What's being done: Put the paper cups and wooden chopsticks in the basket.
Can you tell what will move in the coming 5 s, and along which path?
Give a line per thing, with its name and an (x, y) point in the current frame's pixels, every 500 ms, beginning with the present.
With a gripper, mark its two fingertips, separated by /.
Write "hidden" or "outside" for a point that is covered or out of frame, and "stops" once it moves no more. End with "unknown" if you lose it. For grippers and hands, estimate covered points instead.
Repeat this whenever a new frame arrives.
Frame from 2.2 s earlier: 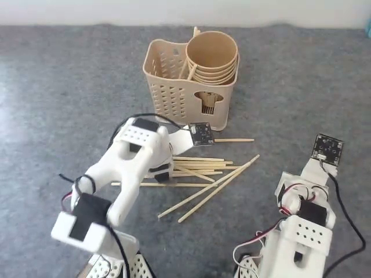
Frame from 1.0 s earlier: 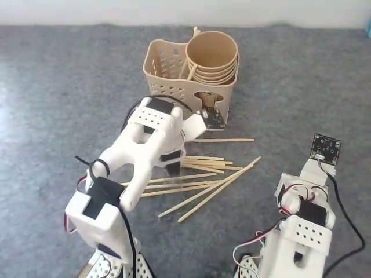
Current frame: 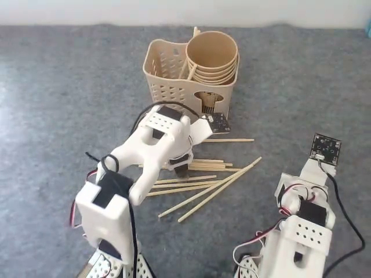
wooden chopstick: (173, 166) (176, 176) (177, 182) stops
wooden chopstick: (191, 168) (194, 180) (196, 186) stops
wooden chopstick: (164, 181) (169, 188) (168, 189) stops
wooden chopstick: (171, 185) (172, 192) (174, 196) stops
wooden chopstick: (165, 192) (165, 198) (165, 202) stops
wooden chopstick: (206, 191) (209, 198) (210, 201) (209, 200) (209, 200) (209, 200) (209, 200) (210, 201) (211, 202) stops
wooden chopstick: (220, 189) (223, 195) (225, 198) stops
wooden chopstick: (173, 165) (181, 174) (187, 172) (184, 158) (172, 138) (145, 100) (144, 81) (195, 175) stops
wooden chopstick: (172, 160) (181, 170) (185, 172) (180, 155) (168, 134) (147, 95) (130, 49) (140, 32) (144, 28) (148, 24) (145, 19)
wooden chopstick: (180, 163) (187, 171) (189, 171) (182, 151) (170, 125) (150, 73) (126, 37) (139, 33) (141, 30) (144, 28) (141, 23)
left gripper: (179, 159)/(183, 178) (183, 169)/(185, 183) (183, 171)/(184, 178) (175, 155)/(176, 160) (164, 134)/(168, 137) (145, 90)/(153, 91) (127, 41)/(137, 39) (135, 22)/(145, 20) (140, 18)/(148, 16) (145, 14)/(152, 12) (142, 9)/(148, 7)

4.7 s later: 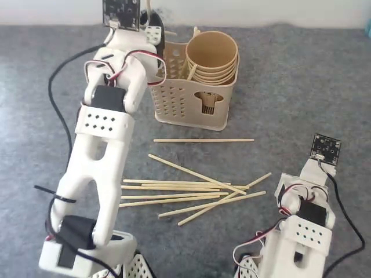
wooden chopstick: (150, 22) (142, 16) (137, 16) (142, 28) (150, 35) (155, 28) (159, 21) (153, 26) (147, 31) (149, 37) (168, 119)
wooden chopstick: (145, 27) (138, 21) (136, 19) (143, 28) (152, 34) (156, 28) (161, 22) (155, 26) (150, 30) (152, 38) (174, 82)
left gripper: (147, 13)/(153, 10) (139, 6)/(145, 4) (134, 5)/(141, 3) (139, 16)/(146, 15) (149, 24)/(155, 23) (153, 17)/(159, 17) (158, 10)/(163, 10) (152, 14)/(158, 13) (146, 17)/(152, 16) (148, 25)/(154, 25) (157, 34)/(182, 33)

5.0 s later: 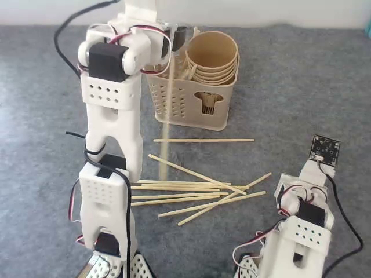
wooden chopstick: (168, 119) (172, 153) (174, 174) (174, 174) (174, 174) (173, 174) (167, 177) (161, 180) (143, 153) (108, 84) (101, 37)
left gripper: (157, 34)/(182, 33) (130, 40)/(155, 39) (116, 75)/(141, 74) (129, 134)/(154, 133) (149, 157)/(171, 153) (157, 159)/(176, 154) (155, 158)/(168, 154) (153, 156)/(161, 155) (132, 128)/(138, 127) (85, 59)/(92, 56) (74, 14)/(82, 11)

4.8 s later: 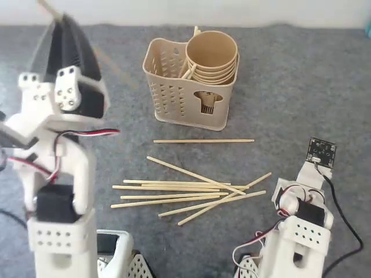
wooden chopstick: (204, 141) (204, 141) (204, 141) (204, 141) (204, 141) (204, 141) (204, 141) (204, 142) (203, 146) (201, 159) (199, 167)
wooden chopstick: (212, 203) (212, 203) (212, 203) (212, 203) (212, 203) (212, 203) (212, 203) (212, 203) (212, 203) (213, 208) (214, 211)
wooden chopstick: (87, 42) (123, 30) (152, 33) (161, 76) stops
left gripper: (56, 18)/(64, 14) (100, 8)/(108, 6) (125, 6)/(138, 4) (95, 30)/(130, 21) (29, 119)/(58, 102) (48, 159)/(69, 143) (56, 160)/(77, 143) (56, 160)/(78, 143) (55, 159)/(77, 142) stops
right gripper: (289, 193)/(293, 195) (289, 193)/(293, 195) (289, 193)/(293, 195) (289, 193)/(293, 195) (283, 173)/(288, 174) (253, 134)/(261, 134) (239, 138)/(250, 139) (235, 146)/(252, 145) (233, 155)/(250, 152) (227, 173)/(244, 167) (217, 184)/(233, 175)

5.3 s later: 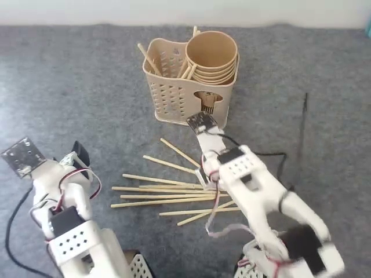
wooden chopstick: (199, 166) (197, 166) (192, 158) (177, 125) (175, 76) (182, 43) (177, 65) (172, 88) stops
wooden chopstick: (176, 183) (171, 184) (167, 186) (166, 187) stops
wooden chopstick: (193, 188) (191, 195) (190, 202) (190, 208) (190, 212) stops
wooden chopstick: (214, 211) (214, 211) (213, 213) (214, 221) (214, 226) stops
wooden chopstick: (227, 204) (227, 205) (227, 207) (227, 212) (228, 215) stops
wooden chopstick: (194, 172) (192, 168) (189, 169) (177, 183) (168, 193) (165, 195) stops
left gripper: (54, 157)/(77, 141) (53, 156)/(76, 140) (52, 155)/(75, 139) (52, 155)/(75, 139) (52, 155)/(75, 139) (51, 156)/(74, 139) (50, 157)/(72, 140) (48, 158)/(70, 140) (25, 165)/(45, 147) (16, 168)/(35, 152) (12, 170)/(29, 155)
right gripper: (207, 184)/(223, 174) (201, 178)/(211, 171) (194, 166)/(199, 162) (179, 136)/(185, 132) (172, 88)/(180, 85) (176, 55)/(186, 54) (180, 84)/(190, 82) (183, 114)/(194, 111) (167, 172)/(177, 165) (162, 189)/(173, 181) (158, 191)/(170, 183)

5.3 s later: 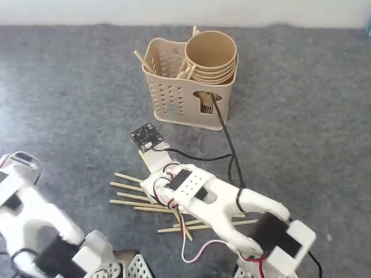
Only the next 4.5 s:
wooden chopstick: (165, 195) (158, 193) (134, 130) (169, 29) (166, 5) (169, 36) (165, 61) (165, 66) stops
left gripper: (9, 171)/(26, 158) (9, 171)/(26, 158) (10, 170)/(26, 156) (10, 170)/(27, 156) (11, 169)/(27, 155) (14, 166)/(31, 153) (22, 163)/(40, 150) (53, 159)/(75, 148) (110, 178)/(125, 191) (139, 185)/(151, 203)
right gripper: (155, 193)/(168, 185) (155, 188)/(160, 185) (128, 125)/(133, 120) (165, 24)/(173, 20) (158, 0)/(167, 0) (155, 0)/(172, 0) (197, 41)/(205, 40) (235, 129)/(241, 128) (257, 172)/(263, 170) (292, 182)/(297, 182)

